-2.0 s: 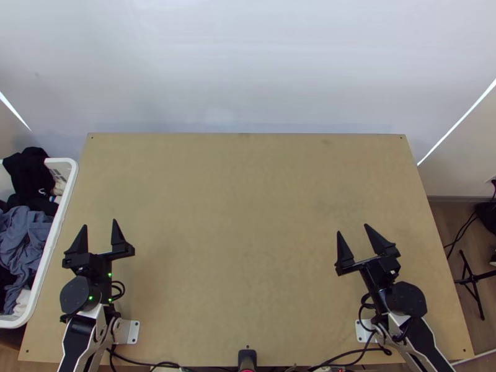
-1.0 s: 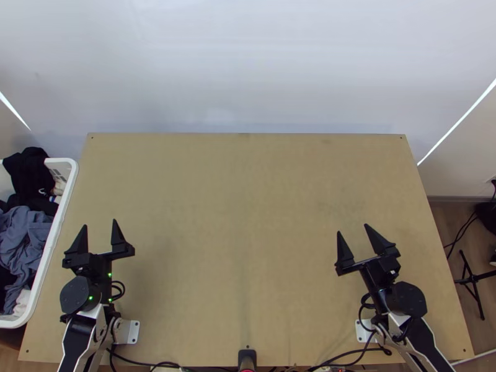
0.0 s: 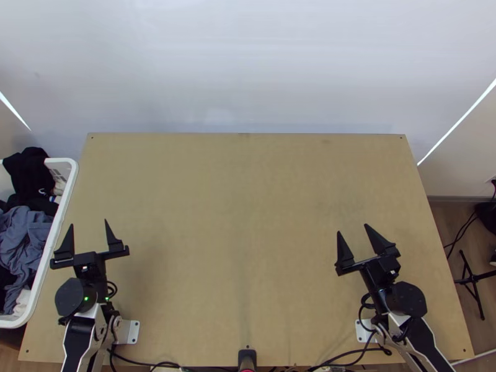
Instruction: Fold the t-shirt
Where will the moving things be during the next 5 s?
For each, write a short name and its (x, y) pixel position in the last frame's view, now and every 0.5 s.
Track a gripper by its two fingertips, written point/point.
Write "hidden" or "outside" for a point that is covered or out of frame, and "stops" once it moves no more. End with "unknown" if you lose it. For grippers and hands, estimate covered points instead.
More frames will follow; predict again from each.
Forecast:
blue t-shirt: (22, 246) (22, 246) (22, 246) (21, 246) (21, 246) (43, 244) (80, 240) (116, 236) (132, 248) (174, 251) (181, 252)
robot's left gripper: (74, 223)/(109, 219) (16, 204)/(56, 196) outside/(21, 223) outside/(22, 237) (10, 239)/(17, 239) outside (32, 189)/(32, 189) (154, 218)/(154, 218) (212, 249)/(212, 249) (265, 250)/(265, 250) (255, 210)/(280, 228)

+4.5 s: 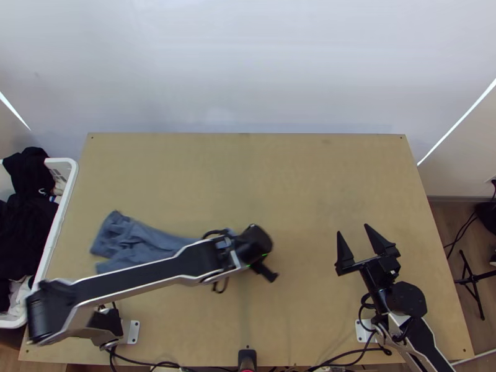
blue t-shirt: (174, 251) (181, 252) (188, 253) (195, 254) stops
robot's left gripper: (265, 250)/(265, 250) (255, 210)/(280, 228) (140, 222)/(163, 237) (112, 239)/(138, 247) (81, 249)/(111, 242) (70, 260)/(99, 247) (71, 261)/(99, 247) (75, 256)/(102, 241) (76, 255)/(102, 241) (74, 252)/(100, 238) (73, 250)/(98, 236)
robot's right gripper: (335, 232)/(364, 224) (335, 232)/(364, 224) (335, 232)/(364, 224) (335, 232)/(364, 224) (334, 233)/(363, 224) (330, 235)/(358, 226) (328, 236)/(357, 223) (281, 239)/(305, 213) (201, 294)/(216, 262) (174, 294)/(187, 267) (170, 276)/(174, 268)

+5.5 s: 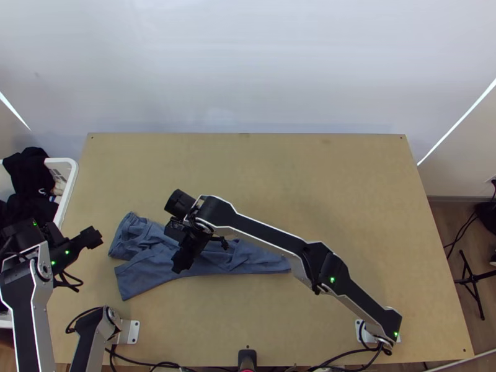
blue t-shirt: (195, 254) (195, 254) (195, 254) (195, 254) (195, 254) (195, 254) (195, 254) (195, 253) (215, 236) (243, 222) (266, 215)
robot's left gripper: (73, 248)/(99, 234) (74, 248)/(99, 233) (75, 247)/(100, 232) (74, 246)/(99, 231) (72, 241)/(97, 227) (73, 240)/(99, 225) (74, 241)/(99, 227) (73, 240)/(99, 226) (76, 235)/(101, 221) (78, 226)/(105, 215) (78, 226)/(106, 215)
robot's right gripper: (175, 271)/(180, 263) (182, 265)/(186, 255) (180, 266)/(184, 255) (182, 265)/(182, 263) (176, 253)/(178, 249) (184, 266)/(190, 248) (182, 262)/(186, 247) (183, 247)/(183, 247) (209, 200)/(209, 200) (273, 178)/(274, 178) (306, 177)/(324, 170)

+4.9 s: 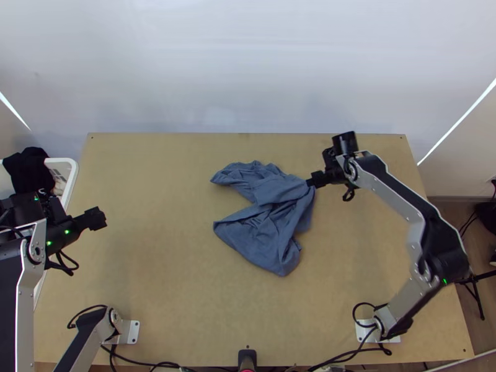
blue t-shirt: (266, 215) (265, 215) (265, 215) (265, 215) (266, 214) (267, 213) (272, 211) (279, 209) (287, 208) (318, 208) (329, 209)
robot's left gripper: (78, 226)/(106, 215) (79, 226)/(107, 216) (76, 230)/(104, 219) (74, 228)/(103, 218) (76, 228)/(105, 217) (79, 226)/(107, 216) (80, 227)/(108, 217) (81, 227)/(109, 217) (84, 227)/(111, 217) (90, 222)/(117, 213) (97, 220)/(124, 211)
robot's right gripper: (312, 179)/(327, 174) (268, 185)/(280, 178) (251, 200)/(266, 188) (257, 193)/(258, 192) (288, 177)/(288, 177) (309, 174)/(310, 174) (323, 172)/(324, 172) (342, 171)/(342, 171) (378, 177)/(379, 177) (420, 201)/(420, 201) (436, 217)/(436, 217)

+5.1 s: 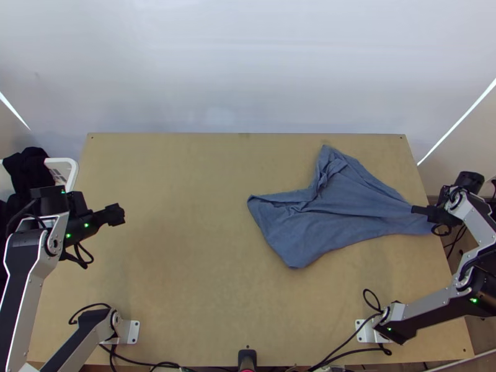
robot's left gripper: (98, 220)/(125, 212) (103, 220)/(129, 213) (104, 215)/(131, 207) (100, 211)/(128, 204) (100, 209)/(128, 202) (103, 208)/(131, 202) (146, 188)/(172, 192) (209, 184)/(229, 194) (236, 191)/(252, 201) (247, 199)/(261, 208) (255, 188)/(255, 188)
robot's right gripper: (435, 219)/(436, 219) (392, 181)/(417, 182) (339, 152)/(352, 151) (328, 136)/(340, 134) (320, 143)/(332, 141) (321, 145)/(324, 144) (328, 142)/(328, 142) (333, 139)/(333, 139) (336, 140)/(336, 140) stops

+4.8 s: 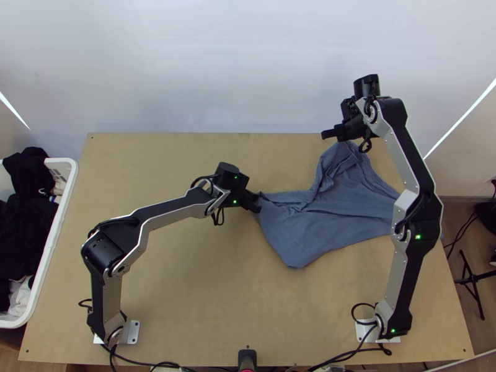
blue t-shirt: (338, 208) (301, 201) (264, 193) (262, 203) (257, 208) stops
robot's left gripper: (257, 197)/(257, 197) (233, 161)/(233, 161) (162, 139)/(162, 139) (177, 207)/(177, 207) (218, 227)/(218, 227) (222, 197)/(241, 210) (183, 203)/(202, 227) (187, 236)/(198, 257) (195, 241)/(203, 258) (196, 242)/(201, 253) (194, 248)/(194, 248)
robot's right gripper: (336, 137)/(336, 137) (323, 141)/(323, 141) (294, 139)/(294, 139) (315, 154)/(315, 154) (317, 164)/(317, 164) (318, 166)/(318, 166) (324, 165)/(324, 165) (324, 164)/(324, 164) (323, 162)/(323, 162) (326, 161)/(326, 161) (331, 159)/(331, 159)

